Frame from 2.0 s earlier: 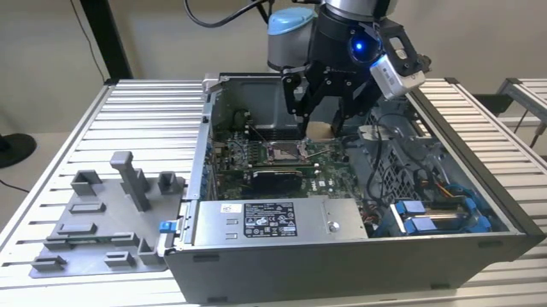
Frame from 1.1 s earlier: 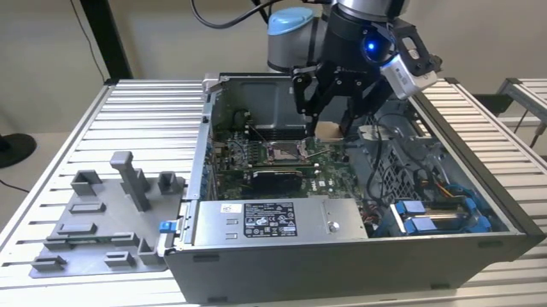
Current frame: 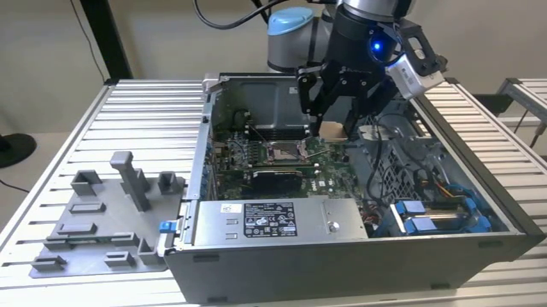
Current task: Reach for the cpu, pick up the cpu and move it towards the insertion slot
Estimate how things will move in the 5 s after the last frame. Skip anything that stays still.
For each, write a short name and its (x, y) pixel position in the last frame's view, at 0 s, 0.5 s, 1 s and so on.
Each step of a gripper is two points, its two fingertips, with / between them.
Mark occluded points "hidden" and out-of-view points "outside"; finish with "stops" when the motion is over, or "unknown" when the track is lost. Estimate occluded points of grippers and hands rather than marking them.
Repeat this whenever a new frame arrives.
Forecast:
square metallic CPU: (332, 131) (332, 131) (329, 131) (326, 131) (325, 129) (324, 126) (323, 123) (322, 120) (320, 117) (318, 114) (316, 112)
gripper: (331, 133)/(331, 133) (332, 133)/(332, 133) (329, 134)/(329, 134) (325, 133)/(325, 133) (324, 131)/(324, 131) (324, 128)/(324, 128) (322, 125)/(322, 125) (321, 122)/(321, 122) (319, 118)/(319, 118) (317, 116)/(317, 116) (315, 114)/(315, 114)

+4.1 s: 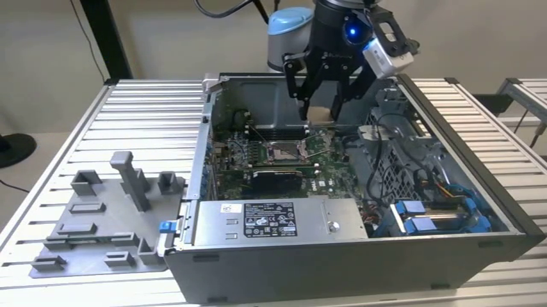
square metallic CPU: (320, 116) (318, 114) (316, 111) (314, 109) (312, 107) (310, 106) (308, 103) stops
gripper: (319, 118)/(319, 118) (317, 116)/(317, 116) (315, 113)/(315, 113) (313, 111)/(313, 111) (311, 109)/(311, 109) (309, 107)/(309, 107) (308, 105)/(308, 105) stops

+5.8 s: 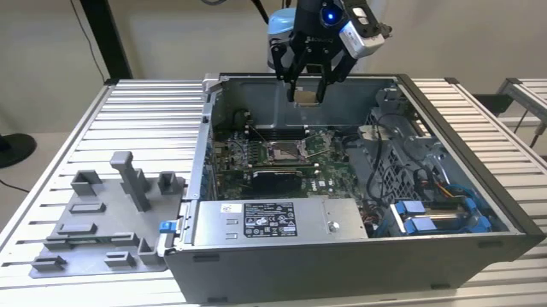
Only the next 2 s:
square metallic CPU: (306, 99) (305, 97) (301, 96) (299, 93) (297, 91)
gripper: (305, 100)/(305, 100) (304, 99)/(304, 99) (301, 98)/(301, 98) (298, 96)/(298, 96) (297, 92)/(297, 92)

